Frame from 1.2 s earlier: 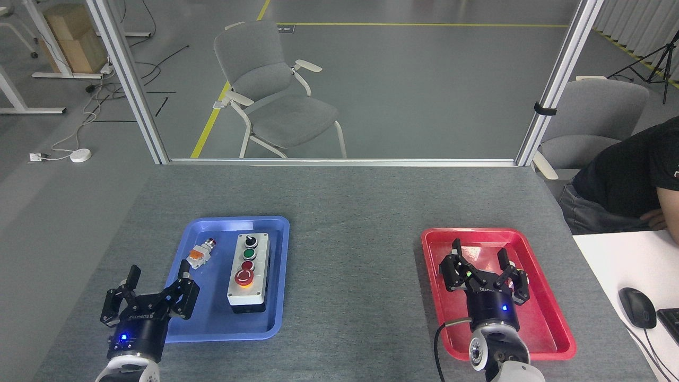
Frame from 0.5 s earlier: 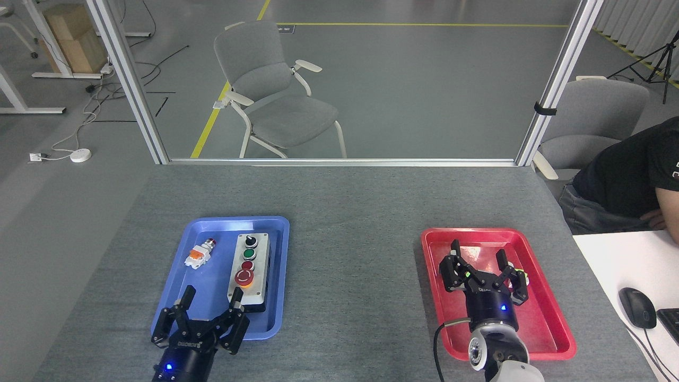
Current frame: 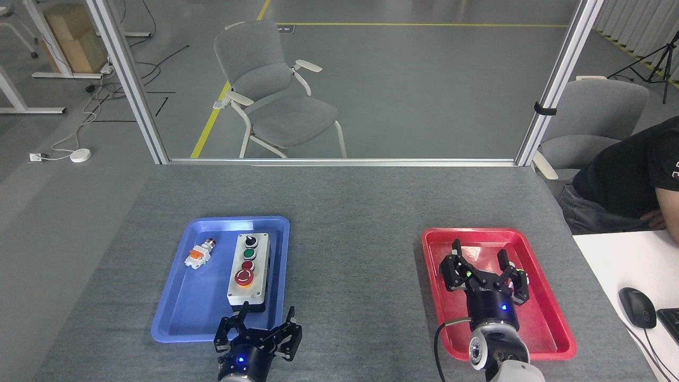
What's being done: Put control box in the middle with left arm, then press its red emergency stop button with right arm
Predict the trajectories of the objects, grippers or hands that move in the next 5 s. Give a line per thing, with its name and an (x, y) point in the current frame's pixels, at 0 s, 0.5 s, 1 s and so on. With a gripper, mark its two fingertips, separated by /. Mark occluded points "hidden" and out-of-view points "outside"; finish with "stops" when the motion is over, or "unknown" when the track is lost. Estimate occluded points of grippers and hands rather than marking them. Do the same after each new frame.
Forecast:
grey push-button control box: (249, 272) (249, 272) (249, 272) (249, 269) (250, 249) (265, 234) (364, 270) (383, 291) (377, 292) (372, 292) (367, 293)
robot's left gripper: (245, 303)/(287, 306) (226, 312)/(267, 309) (227, 303)/(266, 299) (226, 287)/(264, 283) (248, 275)/(248, 275) (255, 244)/(255, 244) (362, 288)/(362, 288) (375, 304)/(375, 304) (348, 298)/(380, 316) (324, 299)/(359, 319) (223, 326)/(264, 339)
robot's right gripper: (498, 250)/(457, 242) (496, 250)/(454, 242) (495, 250)/(454, 242) (497, 250)/(455, 241) (498, 249)/(456, 240) (499, 249)/(457, 240) (499, 249)/(457, 241) (499, 250)/(457, 241) (494, 247)/(461, 240) (446, 237)/(446, 237) (395, 241)/(395, 241)

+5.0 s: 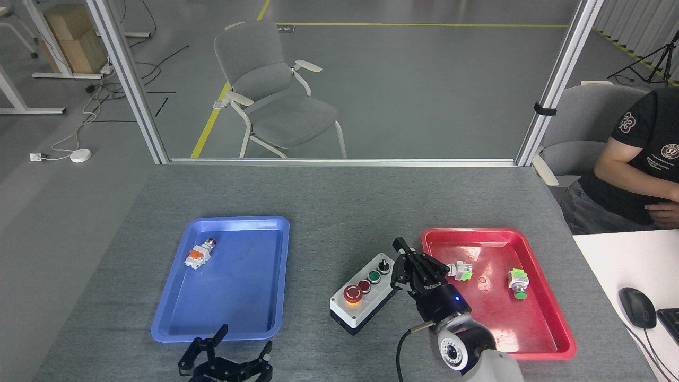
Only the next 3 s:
robot's left gripper: (227, 327)/(268, 341) (133, 271)/(180, 270) (124, 267)/(169, 261) (122, 262)/(165, 252) (140, 265)/(181, 254) (139, 271)/(179, 260) (156, 280)/(196, 270)
robot's right gripper: (397, 240)/(397, 240) (360, 267)/(360, 267) (354, 284)/(354, 284) (349, 282)/(349, 282) (402, 219)/(370, 218) (470, 240)/(441, 236) (505, 261)/(470, 251)

